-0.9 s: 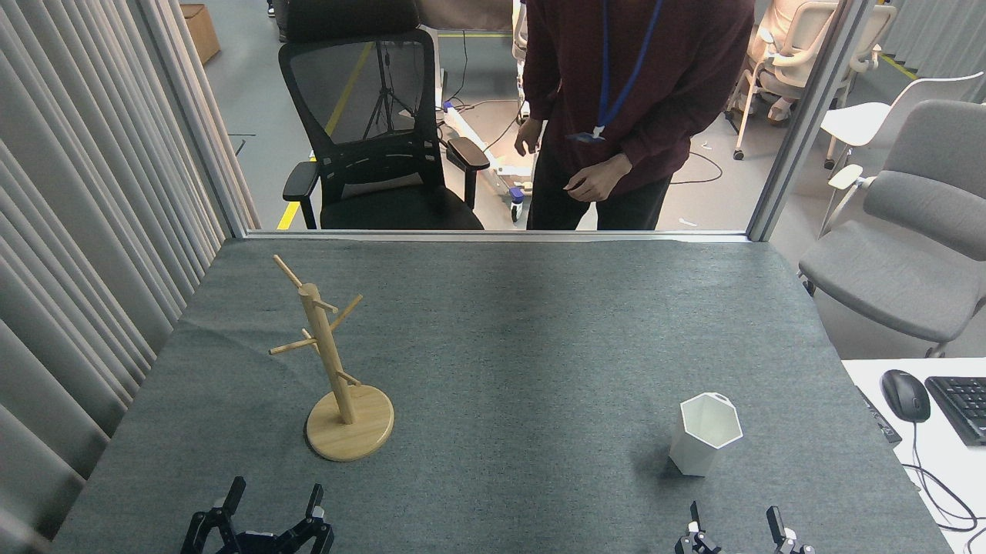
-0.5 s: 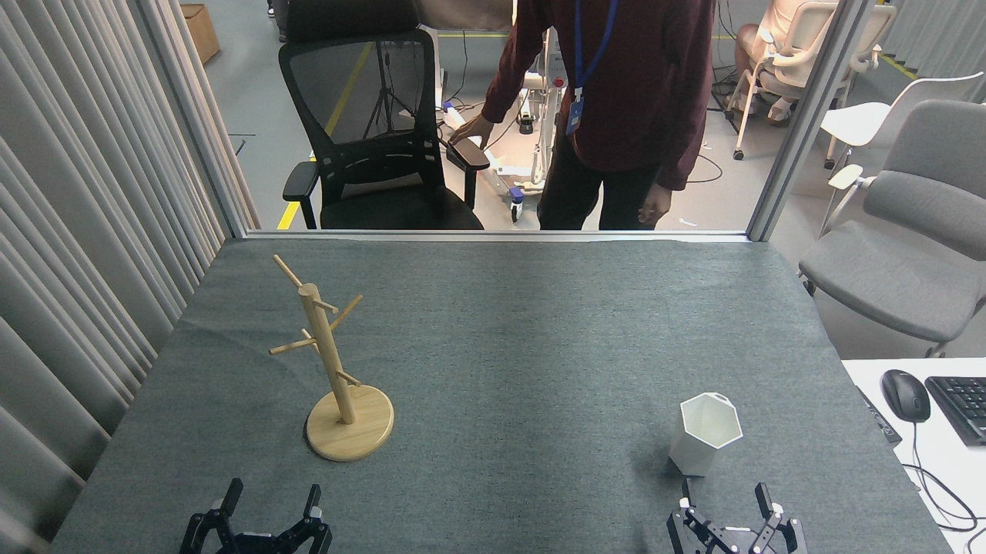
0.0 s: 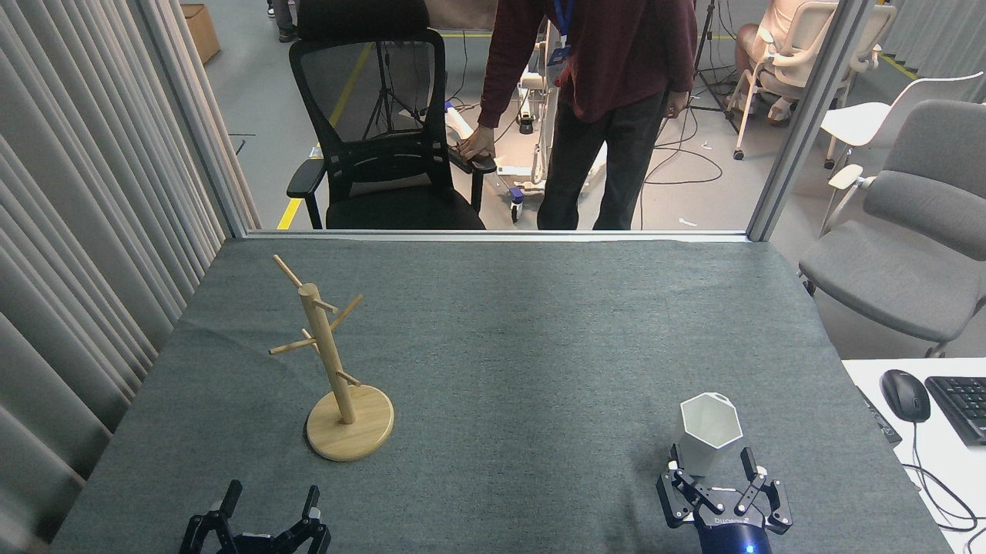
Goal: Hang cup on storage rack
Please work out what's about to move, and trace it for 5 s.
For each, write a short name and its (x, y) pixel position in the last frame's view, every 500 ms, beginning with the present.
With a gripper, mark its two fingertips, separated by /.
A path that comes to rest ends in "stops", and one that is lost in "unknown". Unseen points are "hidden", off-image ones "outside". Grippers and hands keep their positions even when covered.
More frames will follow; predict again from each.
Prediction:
white hexagonal cup: (704, 432) (704, 432) (704, 432) (701, 422) (600, 402) (523, 422) (489, 446) (495, 466) (501, 478) (498, 474) (495, 469)
robot's left gripper: (242, 480)/(313, 484) (242, 479)/(313, 483) (243, 476)/(313, 481) (250, 471)/(320, 477) (354, 456)/(413, 481) (444, 454)/(502, 491) (470, 459)/(527, 500) (469, 459)/(526, 500) (485, 460)/(518, 484) stops
robot's right gripper: (740, 448)/(676, 446) (739, 439)/(676, 438) (735, 431)/(673, 429) (717, 425)/(684, 423) (602, 384)/(567, 392) (514, 422)/(478, 436) (497, 439)/(459, 455) (510, 465)/(469, 483) (513, 475)/(473, 493) (531, 479)/(462, 509) (530, 456)/(457, 489)

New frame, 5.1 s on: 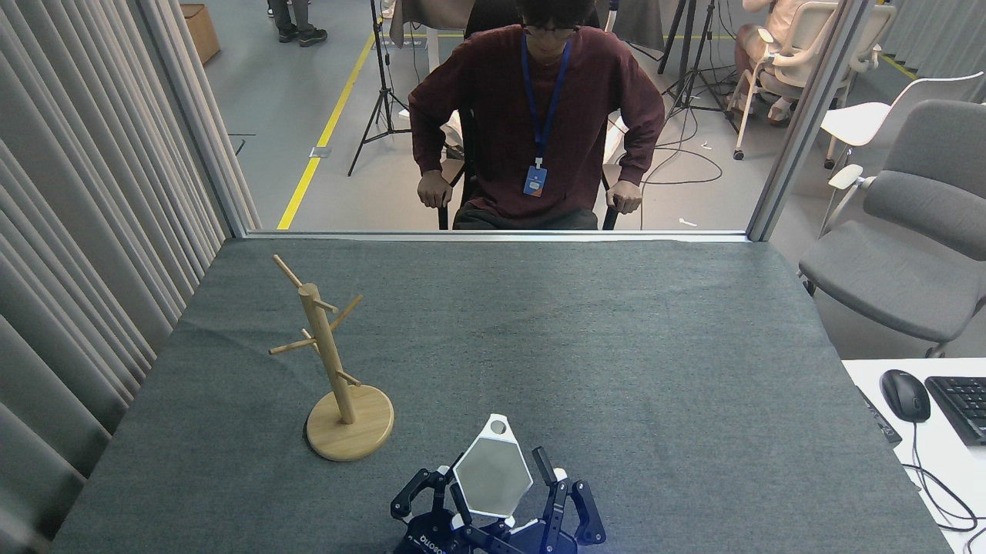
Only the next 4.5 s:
white hexagonal cup: (495, 469) (456, 466) (255, 420) (248, 386) (275, 380) (285, 376) (297, 380) (304, 380) stops
robot's left gripper: (484, 458)/(513, 478) (449, 457)/(479, 474) (246, 410)/(280, 418) (228, 370)/(261, 380) (253, 367)/(284, 379) (251, 360)/(315, 383) (254, 378)/(318, 399) (227, 420)/(296, 432) (226, 440)/(296, 441) (241, 457)/(310, 458)
robot's right gripper: (529, 449)/(454, 483) (723, 453)/(658, 434) (714, 476)/(645, 470) (710, 475)/(641, 471) (710, 473)/(641, 469) (709, 473)/(640, 469) (708, 474)/(639, 470) (705, 463)/(637, 462) (700, 448)/(631, 453) (704, 450)/(636, 451)

